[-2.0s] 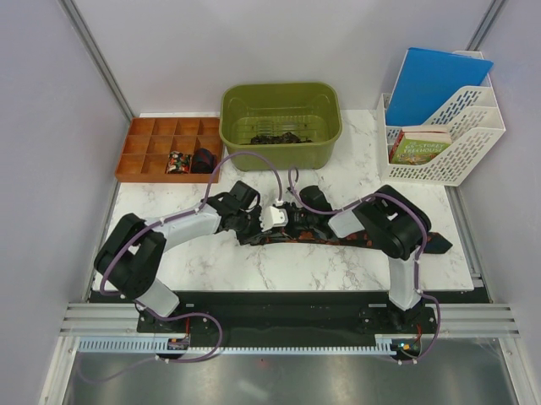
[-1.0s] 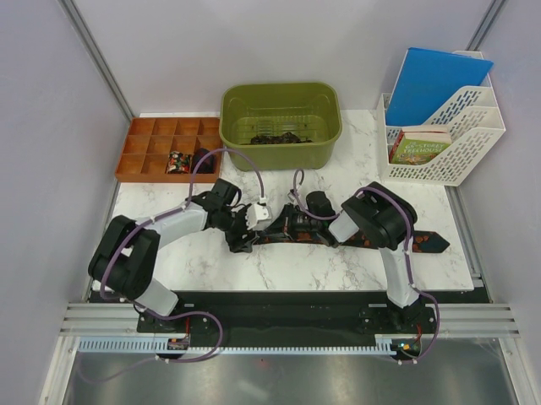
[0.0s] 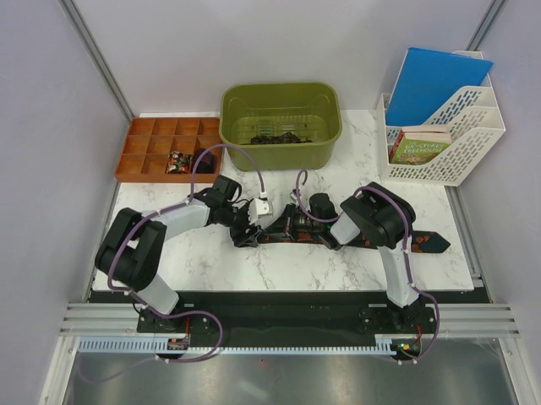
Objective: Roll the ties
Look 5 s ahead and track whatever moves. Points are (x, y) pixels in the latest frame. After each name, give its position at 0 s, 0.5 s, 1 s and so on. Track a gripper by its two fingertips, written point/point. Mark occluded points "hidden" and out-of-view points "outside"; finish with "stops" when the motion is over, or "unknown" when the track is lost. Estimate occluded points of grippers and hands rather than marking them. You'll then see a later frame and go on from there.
robot's left gripper: (255, 228)/(257, 245) (258, 232)/(258, 238) (256, 233)/(257, 239) (255, 233)/(256, 238) (255, 233)/(255, 238) (247, 220)/(252, 232) (248, 216)/(251, 235) (242, 212)/(249, 224) (241, 216)/(246, 234) (245, 225)/(247, 242) (249, 228)/(251, 245)

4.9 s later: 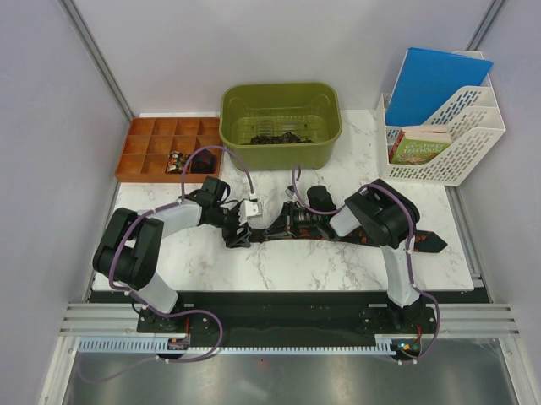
robot's left gripper: (249, 227)/(250, 245) (252, 232)/(252, 237) (263, 231)/(263, 236) (263, 233)/(263, 238) (265, 234)/(266, 238) (266, 234)/(266, 237) (263, 230)/(263, 239) (262, 221)/(265, 243) (272, 224)/(274, 244) (274, 233)/(274, 234) (259, 203)/(264, 228)
robot's right gripper: (266, 236)/(266, 236) (265, 236)/(265, 236) (266, 236)/(266, 236) (267, 235)/(268, 236) (276, 228)/(281, 231) (271, 229)/(276, 233) (277, 231)/(277, 231) stops

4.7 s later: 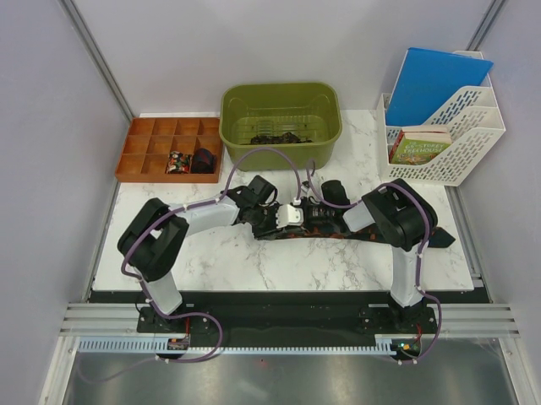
robot's left gripper: (273, 228)/(273, 238) (248, 179)/(257, 205) (256, 223)/(256, 246) (263, 222)/(263, 243) (265, 228)/(265, 235) (271, 226)/(271, 232) (276, 226)/(276, 236) (278, 223)/(278, 236) (271, 223)/(272, 237) (268, 228)/(268, 236) (270, 229)/(271, 236)

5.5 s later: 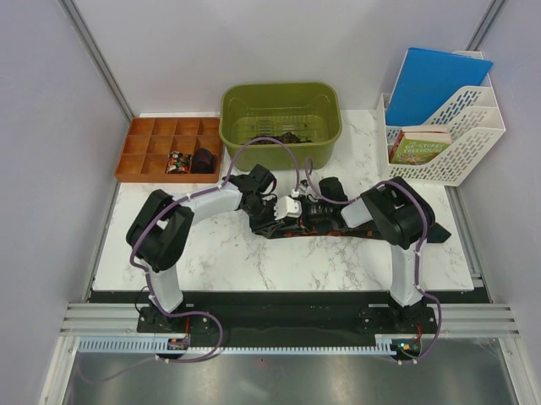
robot's left gripper: (270, 230)/(270, 236) (264, 231)/(264, 237) (252, 234)/(252, 239) (254, 234)/(253, 240) (259, 235)/(259, 241) (264, 235)/(265, 240) (266, 234)/(267, 239) (266, 231)/(266, 240) (260, 218)/(263, 240) (269, 226)/(271, 242) (269, 235)/(269, 237)
robot's right gripper: (277, 228)/(279, 230) (281, 224)/(288, 228) (290, 212)/(301, 217) (302, 215)/(308, 221) (276, 222)/(281, 227) (272, 224)/(277, 230) (272, 231)/(275, 234) (276, 233)/(276, 233) (281, 235)/(281, 235) stops

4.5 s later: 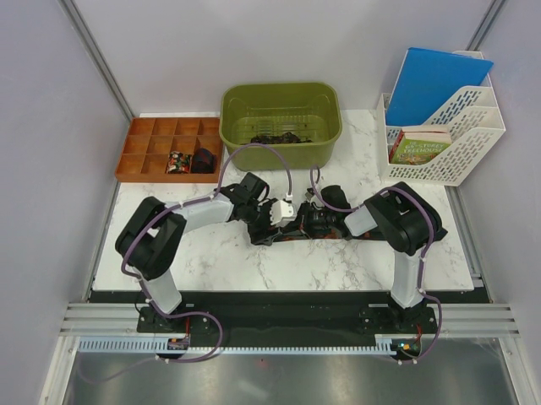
robot's left gripper: (269, 226)/(271, 243) (269, 235)/(269, 236) (268, 234)/(268, 237) (267, 228)/(268, 238) (269, 227)/(269, 241) (279, 226)/(279, 234) (286, 229)/(286, 236) stops
robot's right gripper: (281, 235)/(281, 235) (281, 233)/(282, 234) (283, 233)/(283, 233) (284, 234)/(284, 234) (284, 234)/(284, 234) (285, 234)/(285, 234) (285, 234)/(285, 234) (288, 233)/(289, 234) (294, 229)/(298, 233) stops

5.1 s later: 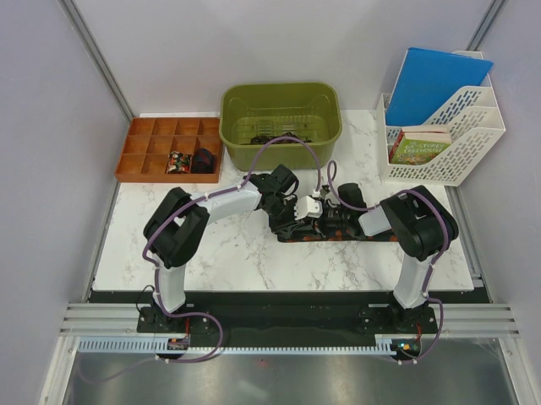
robot's left gripper: (288, 232)/(289, 238) (288, 232)/(289, 238) (277, 226)/(279, 242) (279, 221)/(281, 239) (281, 225)/(281, 243) (274, 223)/(277, 242) (278, 232)/(279, 240) (277, 230)/(278, 238) (276, 227)/(277, 236) stops
robot's right gripper: (290, 228)/(294, 232) (291, 233)/(291, 233) (296, 235)/(296, 235) (298, 236)/(298, 236) (293, 237)/(293, 237) (288, 237)/(288, 237) (287, 235)/(287, 235) (290, 233)/(290, 233) (294, 234)/(294, 234) (292, 220)/(297, 225) (281, 226)/(287, 232)

